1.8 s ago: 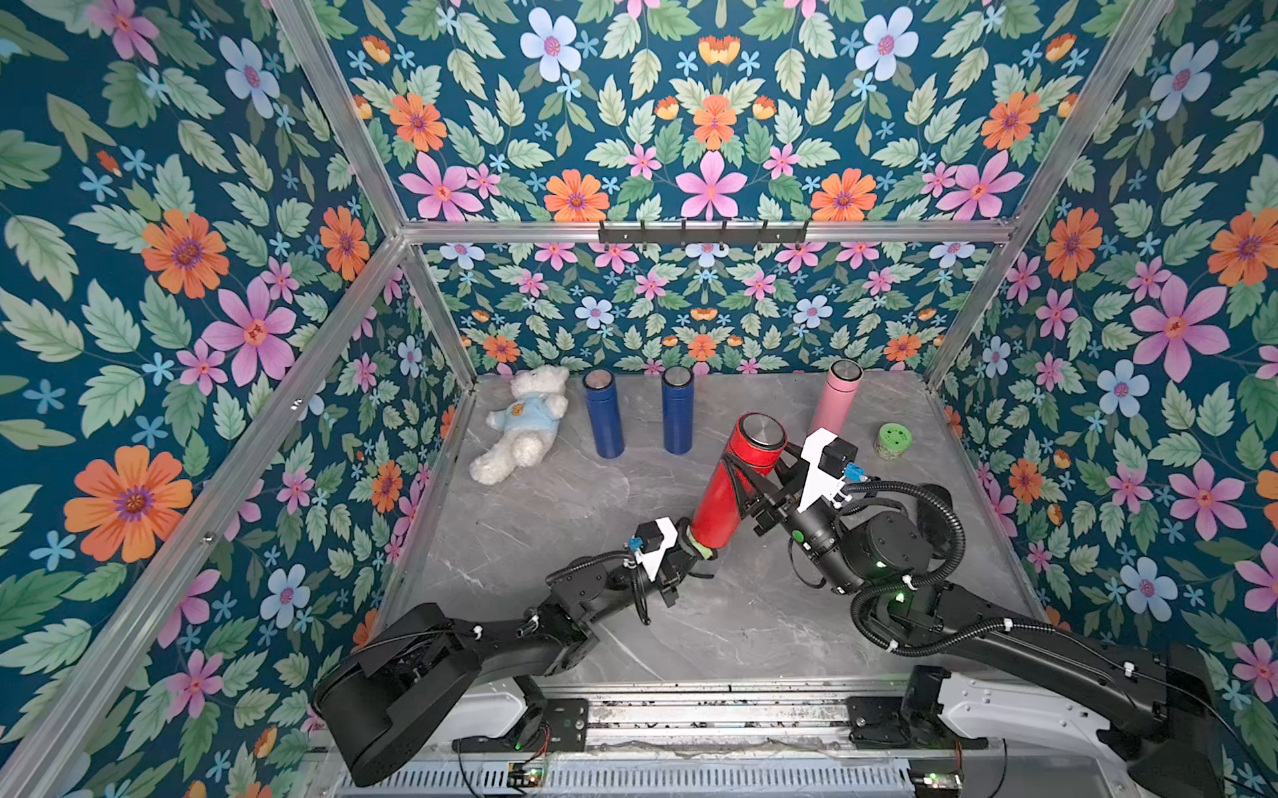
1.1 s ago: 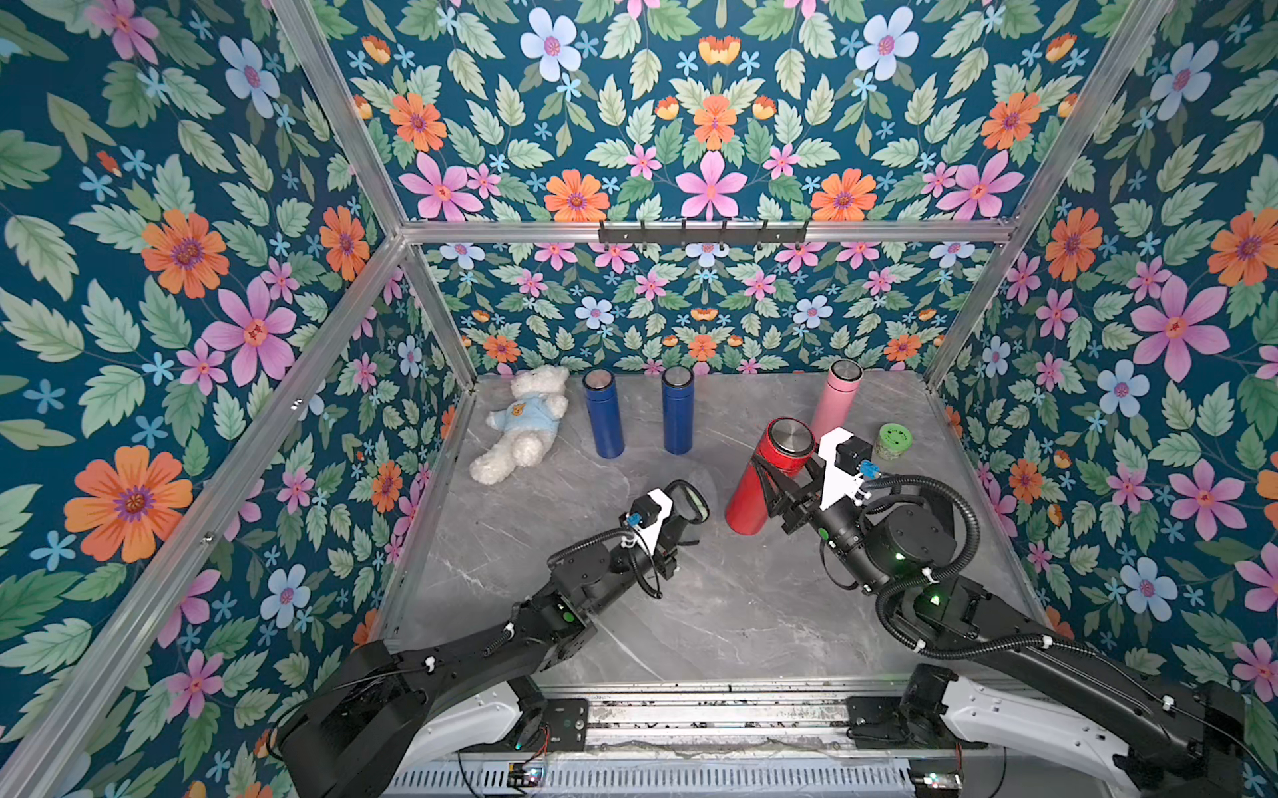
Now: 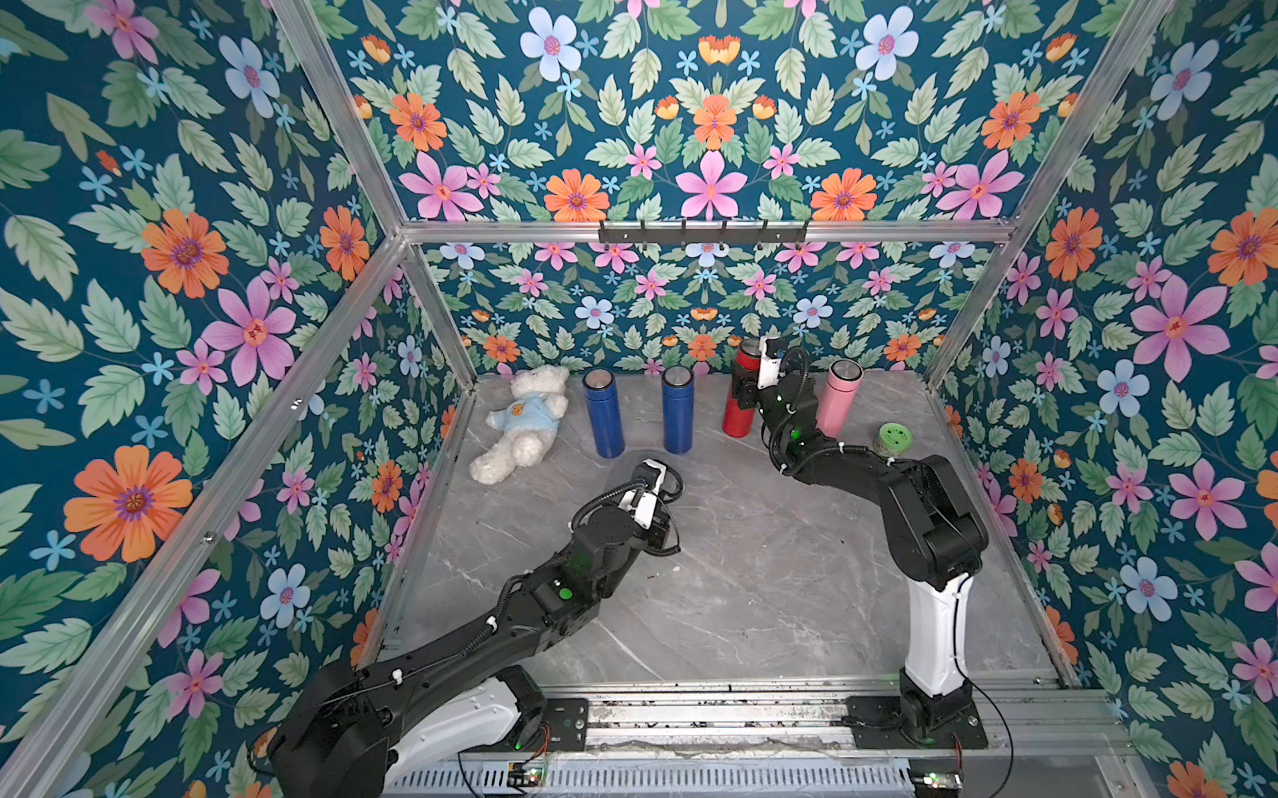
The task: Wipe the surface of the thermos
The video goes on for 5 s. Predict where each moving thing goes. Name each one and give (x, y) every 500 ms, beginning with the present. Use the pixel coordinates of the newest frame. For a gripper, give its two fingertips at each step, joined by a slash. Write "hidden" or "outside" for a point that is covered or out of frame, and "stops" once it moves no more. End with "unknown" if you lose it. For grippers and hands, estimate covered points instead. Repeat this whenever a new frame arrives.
robot's right gripper: (736, 360)/(766, 356) (742, 369)/(772, 365) (747, 375)/(777, 371) (737, 378)/(781, 373) (736, 376)/(777, 370) (742, 372)/(773, 368) (740, 371)/(779, 364) (757, 358)/(801, 352) (825, 332)/(875, 334) (832, 380)/(878, 384) (830, 380)/(875, 385)

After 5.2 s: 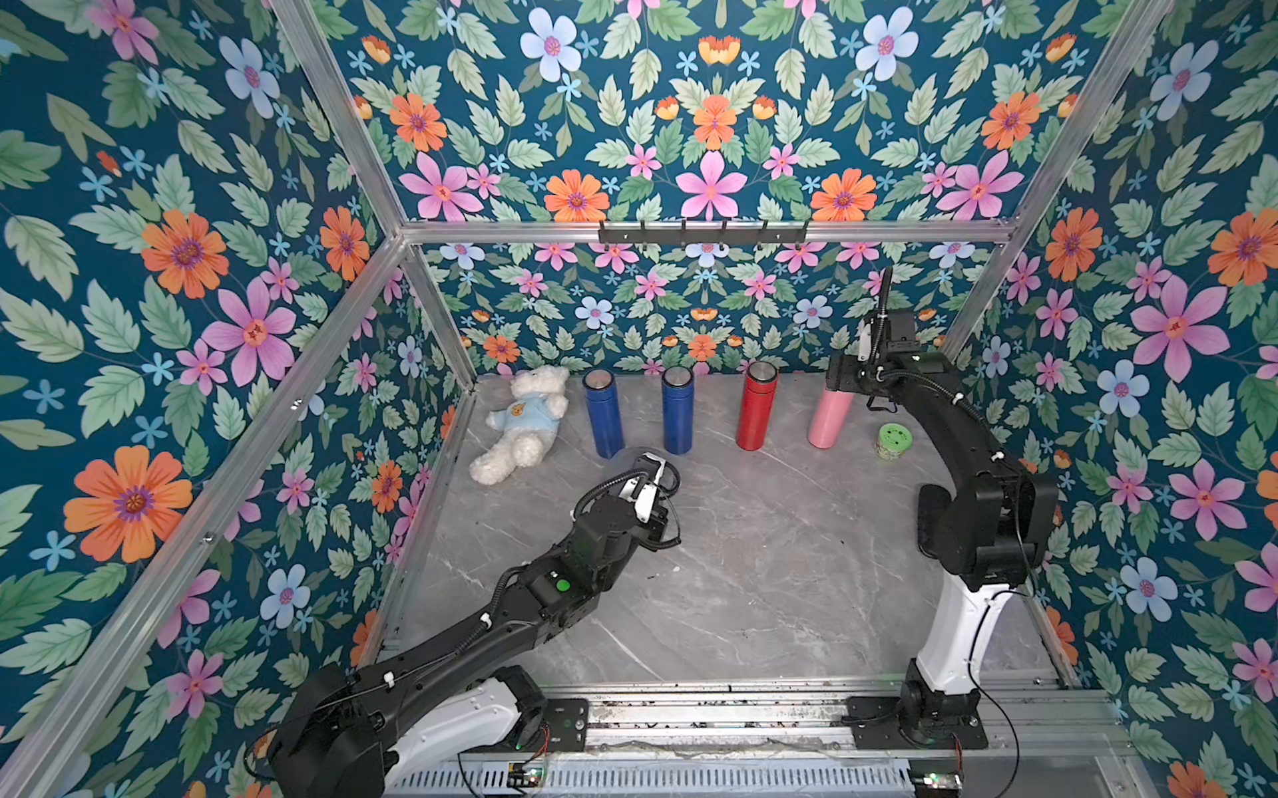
pink thermos: (835, 405) (835, 405) (835, 408) (816, 442) (755, 516) (720, 557) (716, 559) (720, 561) (724, 566) (726, 568) (738, 572)
grey cloth: (659, 501) (659, 499) (657, 500) (657, 506) (676, 521) (690, 529) (687, 530) (695, 537) (695, 547) (693, 558) (699, 589)
robot's left gripper: (654, 483)/(659, 485) (655, 482)/(659, 484) (653, 482)/(657, 484) (655, 486)/(659, 488) (687, 512)/(690, 514) (707, 520)/(710, 522) (706, 513)/(709, 514) (712, 535)/(714, 536) (713, 543)/(716, 546) (711, 548)/(714, 550) (712, 578)/(715, 580)
robot's right gripper: (830, 374)/(873, 379) (826, 381)/(863, 384) (828, 386)/(858, 387) (822, 417)/(853, 416) (741, 513)/(766, 489) (711, 566)/(729, 534) (699, 558)/(720, 528) (710, 560)/(732, 531) (716, 574)/(735, 541) stops

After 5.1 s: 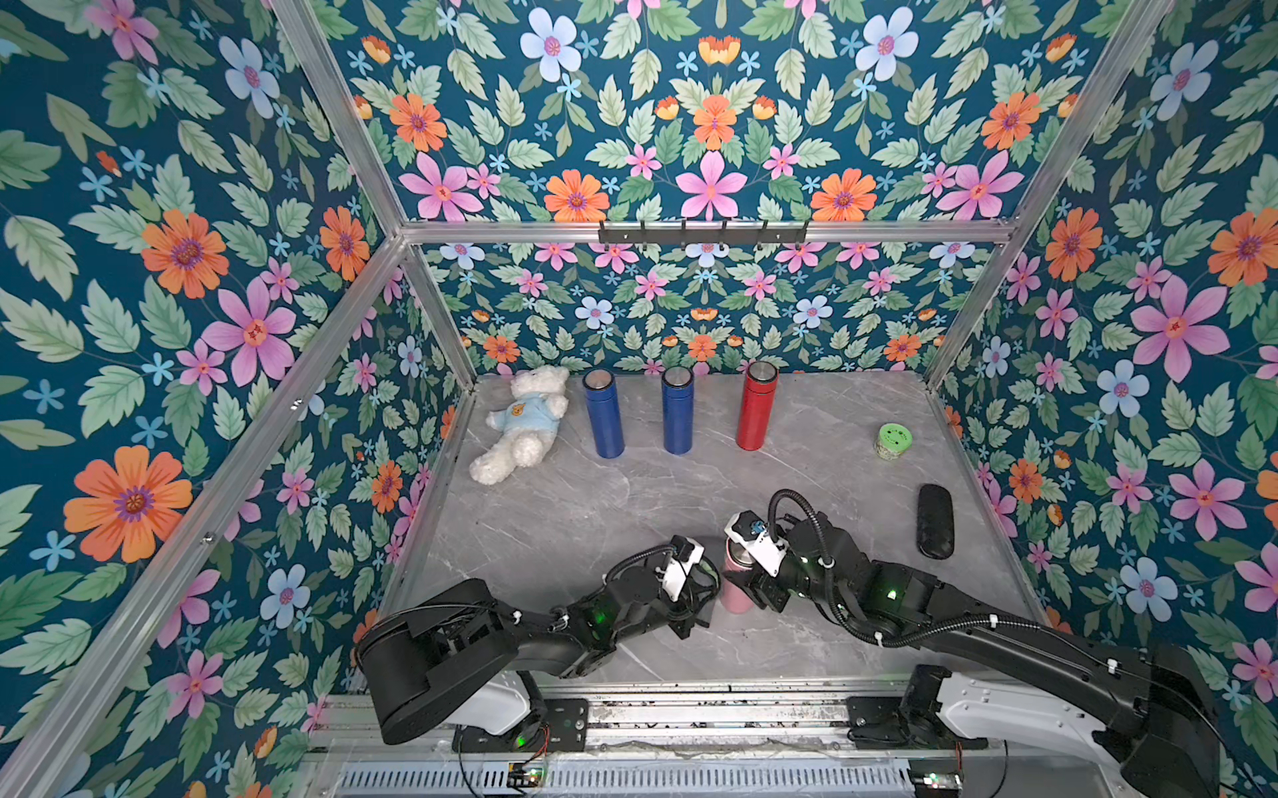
pink thermos: (741, 573) (751, 573) (757, 571) (759, 567) (760, 560) (760, 552) (761, 546) (760, 542) (756, 537) (750, 532) (746, 527)
grey cloth: (701, 597) (719, 608) (728, 613) (728, 611) (723, 595) (719, 578) (716, 565) stops
robot's left gripper: (714, 586)/(717, 588) (730, 602)/(732, 605) (745, 587)/(748, 590) (742, 596)/(745, 599) (741, 570)/(743, 574) (739, 581)/(742, 585) (750, 582)/(751, 585) (767, 557)/(769, 560) (752, 570)/(754, 573) (759, 557)/(760, 560) (750, 563)/(751, 566)
robot's right gripper: (724, 576)/(744, 543) (735, 574)/(757, 544) (739, 565)/(764, 538) (744, 565)/(770, 538) (748, 554)/(779, 535) (749, 523)/(784, 512) (744, 527)/(779, 519) (745, 523)/(781, 516) (744, 519)/(781, 512) (738, 529)/(774, 520) (735, 519)/(771, 512)

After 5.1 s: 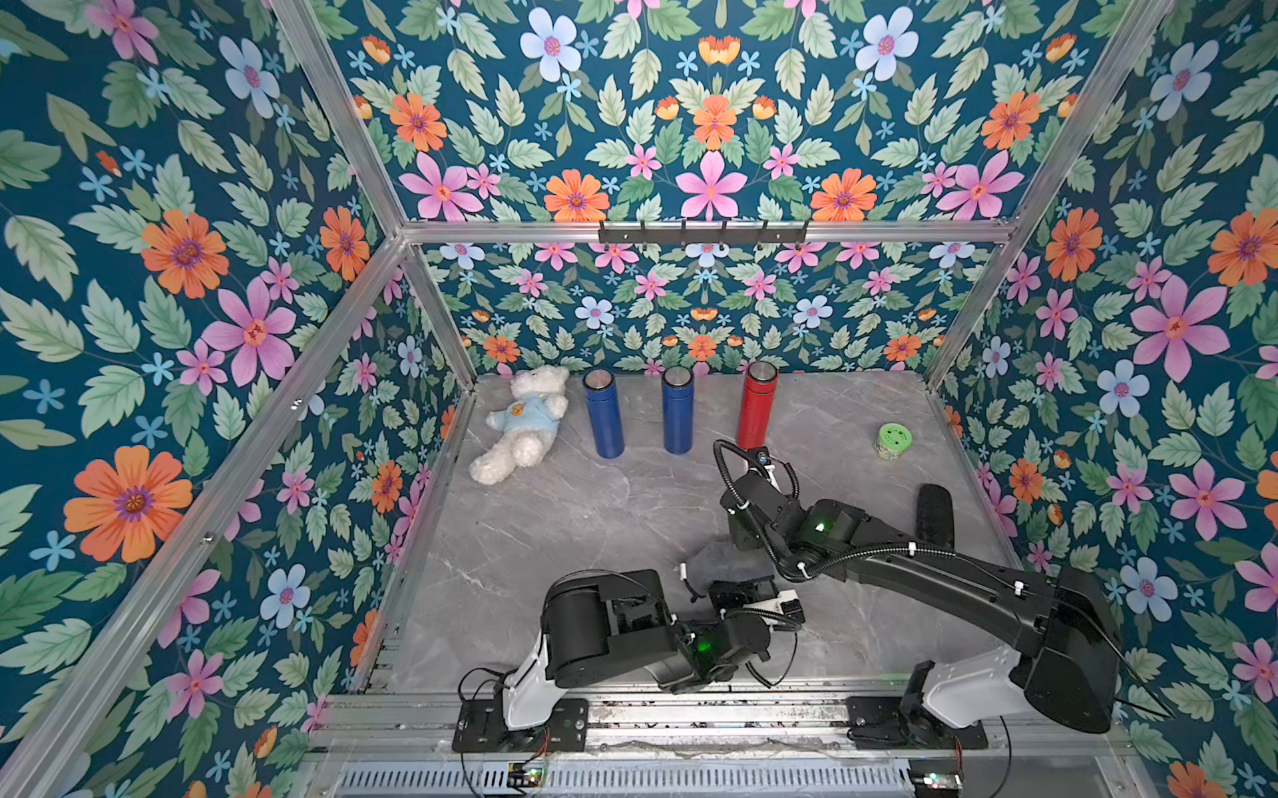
pink thermos: (745, 527) (739, 523) (731, 521) (735, 523) (763, 549) (752, 554) (741, 559) (739, 570) stops
grey cloth: (721, 565) (731, 559) (735, 559) (729, 559) (683, 529) (695, 526) (707, 523) (715, 543) (714, 545) (711, 550) (709, 557)
robot's left gripper: (744, 566)/(745, 569) (759, 544)/(760, 547) (750, 541)/(751, 544) (746, 550)/(747, 553) (702, 538)/(705, 541) (718, 519)/(721, 522) (731, 522)/(733, 524) (736, 548)/(737, 549) (732, 541)/(734, 542) (727, 568)/(729, 569) (730, 557)/(732, 559)
robot's right gripper: (735, 518)/(771, 512) (732, 513)/(767, 507) (720, 510)/(754, 504) (720, 513)/(755, 507) (747, 537)/(778, 520) (737, 568)/(749, 534) (729, 568)/(739, 532) (731, 583)/(734, 544) (729, 592)/(723, 551) stops

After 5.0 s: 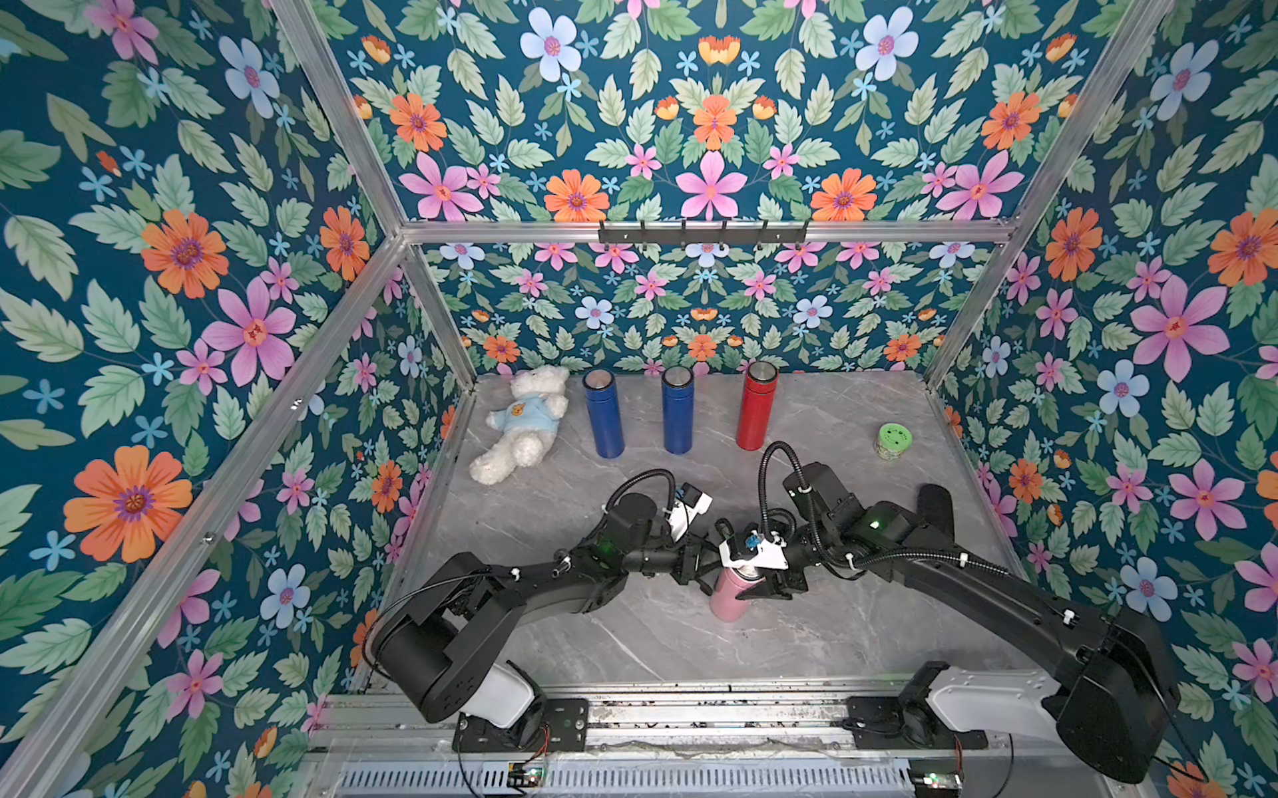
grey cloth: (709, 557) (699, 547) (691, 532) (685, 511) (671, 519) (671, 519) (673, 515) (671, 514) (667, 515) (686, 517) (721, 539)
robot's left gripper: (730, 557)/(732, 559) (719, 577)/(721, 578) (691, 523)/(694, 525) (686, 521)/(689, 523) (680, 522)/(683, 524) (679, 521)/(682, 523) (676, 520)/(679, 522) (673, 518)/(676, 520) (673, 513)/(676, 515) (704, 516)/(708, 519) (734, 528)/(738, 531)
robot's right gripper: (737, 594)/(729, 554) (737, 594)/(730, 554) (731, 576)/(733, 537) (727, 567)/(734, 531) (719, 569)/(727, 532) (718, 575)/(730, 521) (723, 575)/(739, 521) (717, 567)/(740, 520) (716, 562)/(738, 517) (711, 556)/(728, 519) (710, 552)/(725, 520)

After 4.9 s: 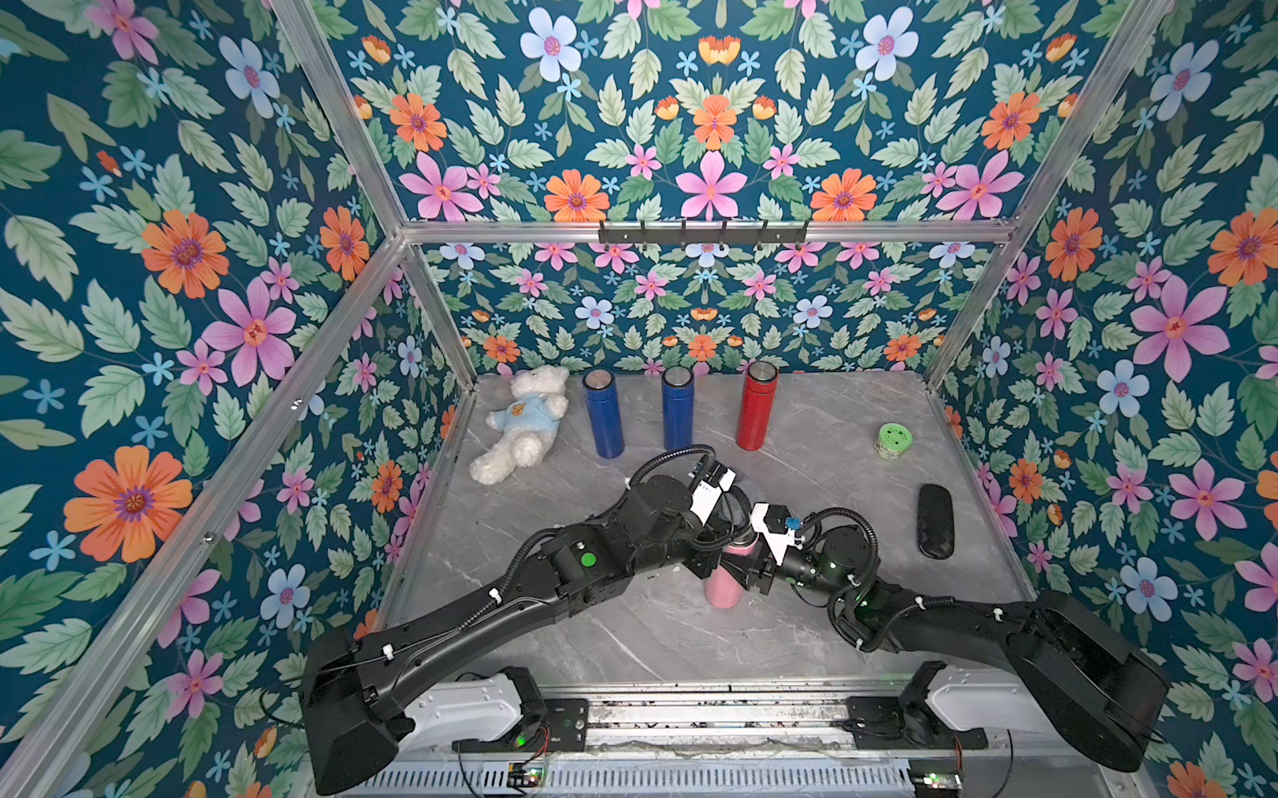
pink thermos: (731, 567) (731, 567) (735, 559) (734, 562) (738, 564) (739, 562) (739, 561) (739, 561) (741, 561) (755, 535) (759, 494)
grey cloth: (719, 535) (731, 557) (743, 535) (740, 539) (733, 536) (728, 533) (730, 530) (733, 527) (731, 519) (665, 539) (696, 548)
robot's left gripper: (731, 526)/(735, 529) (750, 542)/(754, 545) (758, 519)/(761, 521) (750, 537)/(754, 539) (737, 550)/(741, 552) (727, 518)/(731, 520) (731, 536)/(735, 539) (736, 541)/(741, 543) (737, 509)/(741, 511) (677, 529)/(681, 531) (712, 539)/(714, 541)
robot's right gripper: (710, 553)/(724, 520) (715, 554)/(730, 522) (720, 540)/(739, 513) (717, 553)/(734, 521) (716, 560)/(733, 526) (712, 553)/(730, 521) (710, 555)/(727, 522) (713, 553)/(731, 521) (718, 550)/(737, 519) (734, 524)/(758, 495) (758, 448)/(789, 427)

